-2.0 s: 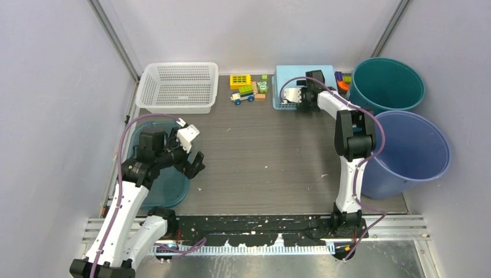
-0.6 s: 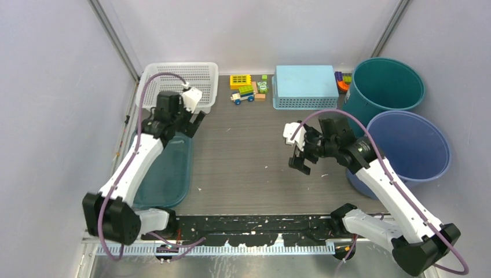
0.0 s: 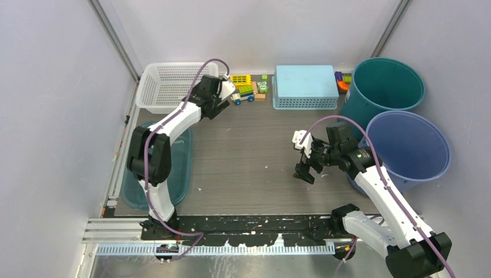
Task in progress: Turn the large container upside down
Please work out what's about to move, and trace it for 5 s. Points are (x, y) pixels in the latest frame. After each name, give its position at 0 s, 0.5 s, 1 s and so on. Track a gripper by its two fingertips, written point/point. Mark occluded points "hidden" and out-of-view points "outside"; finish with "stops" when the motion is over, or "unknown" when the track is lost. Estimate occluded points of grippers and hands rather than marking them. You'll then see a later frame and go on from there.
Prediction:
white perforated basket: (178, 88) (178, 88) (178, 88) (178, 88) (177, 88) (187, 86) (205, 85) (220, 93) (238, 127) (247, 138) (253, 148)
robot's left gripper: (197, 94)/(210, 109) (205, 98)/(214, 110) (206, 103)/(211, 109) (207, 104)/(210, 108) (208, 106)/(209, 108) (204, 97)/(206, 99) (217, 94)/(218, 97) (231, 131)/(232, 134) (243, 159)/(243, 162) (256, 170)/(256, 173) (265, 182)/(265, 190)
robot's right gripper: (294, 175)/(300, 153) (294, 175)/(300, 153) (294, 174)/(300, 152) (294, 174)/(300, 152) (294, 174)/(300, 152) (295, 174)/(300, 152) (295, 174)/(301, 151) (297, 167)/(305, 143) (299, 151)/(307, 125) (296, 164)/(299, 138) (298, 170)/(299, 143)

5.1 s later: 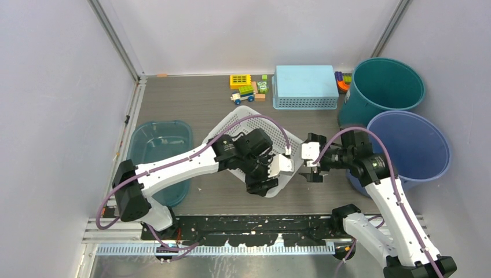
white perforated basket: (254, 151) (255, 152) (255, 152) (255, 151) (255, 151) (255, 150) (255, 148) (257, 147) (260, 144) (263, 145) (263, 153)
robot's left gripper: (266, 182)/(266, 195) (260, 163)/(263, 188) (208, 122)/(224, 139) (192, 138)/(209, 152) (190, 137)/(207, 151) (190, 137)/(207, 152) (190, 138)/(206, 152) (188, 138)/(205, 151) (188, 138)/(205, 151) (185, 139)/(203, 151) (176, 141)/(196, 152)
robot's right gripper: (299, 171)/(300, 145) (304, 179)/(304, 153) (301, 180)/(299, 156) (299, 178)/(295, 158) (298, 168)/(294, 150) (303, 155)/(302, 138) (300, 176)/(293, 158) (289, 179)/(283, 166) (284, 175)/(282, 172) (286, 176)/(284, 173) (288, 179)/(287, 175)

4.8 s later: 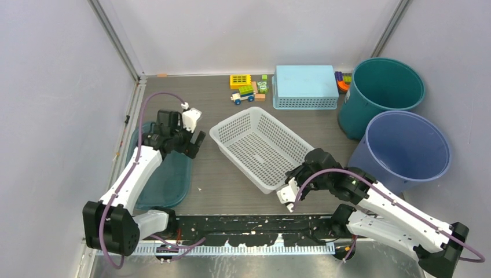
white perforated basket: (262, 151) (265, 159) (263, 160) (261, 164) (258, 165) (256, 164) (255, 162) (255, 159) (254, 157) (253, 156) (252, 153)
robot's left gripper: (179, 139)/(198, 150) (176, 139)/(196, 150) (178, 129)/(198, 141) (178, 141)/(196, 152) (171, 149)/(189, 160) (166, 152)/(185, 163) (171, 125)/(193, 135) (179, 125)/(200, 137) stops
robot's right gripper: (286, 177)/(285, 174) (291, 183)/(290, 180) (289, 184)/(289, 180) (289, 182)/(288, 178) (290, 183)/(289, 179) (289, 182)/(288, 179) (286, 178)/(286, 174) (285, 172)/(284, 168) (286, 166)/(285, 163) (286, 163)/(285, 160) (285, 157)/(285, 155)

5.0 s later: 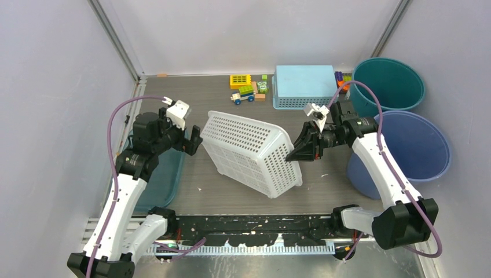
white perforated basket: (252, 154) (253, 151) (254, 150) (256, 146) (257, 141) (258, 143) (259, 145) (257, 144) (254, 143) (254, 145) (254, 149)
robot's left gripper: (181, 126)/(202, 138) (182, 127)/(203, 138) (182, 126)/(203, 138) (182, 127)/(203, 138) (184, 128)/(204, 139) (193, 118)/(212, 129) (202, 120)/(220, 131) stops
robot's right gripper: (285, 157)/(285, 155) (287, 149)/(286, 147) (290, 145)/(289, 144) (295, 138)/(294, 137) (294, 140)/(294, 139) (296, 145)/(295, 143) (297, 150)/(297, 148) (298, 150)/(300, 149) (298, 148)/(298, 148) (298, 150)/(299, 150) (298, 153)/(298, 153)

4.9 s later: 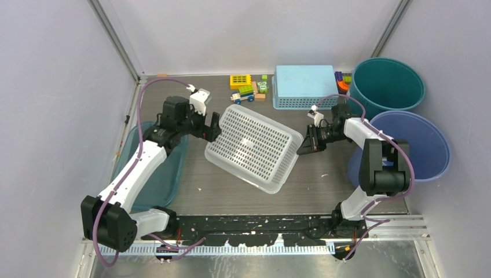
robot's right gripper: (298, 153)/(298, 153) (298, 154)/(299, 154) (299, 156)/(300, 156) (300, 157)/(301, 157) (300, 157)/(301, 157) (301, 157)/(302, 157) (302, 157)/(304, 157) (303, 156)/(306, 157) (304, 149)/(311, 149) (301, 143)/(313, 139) (297, 151)/(306, 144)

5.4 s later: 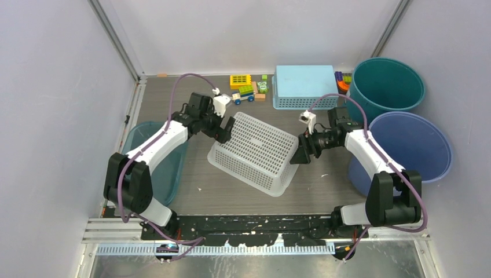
white perforated basket: (255, 154) (255, 154) (255, 155) (254, 156) (253, 157) (252, 157) (252, 157) (252, 157) (251, 156) (238, 152) (215, 145)
translucent teal tub: (150, 164) (150, 164) (150, 164) (150, 164) (150, 164) (150, 164) (148, 162) (147, 155) (151, 133) (160, 117) (170, 112)
robot's left gripper: (214, 127)/(231, 138) (217, 136)/(232, 147) (219, 142)/(233, 154) (211, 139)/(227, 152) (178, 124)/(199, 136) (173, 141)/(191, 155) (176, 150)/(187, 157) (180, 151)/(183, 153) (179, 130)/(181, 131) (170, 115)/(173, 116) (177, 117)/(180, 119)
robot's right gripper: (290, 162)/(297, 155) (287, 154)/(295, 148) (285, 146)/(294, 141) (284, 138)/(294, 134) (294, 132)/(306, 121) (295, 153)/(305, 137) (300, 167)/(307, 150) (296, 168)/(302, 151) (292, 164)/(299, 147) (281, 159)/(286, 142) (256, 150)/(261, 134)

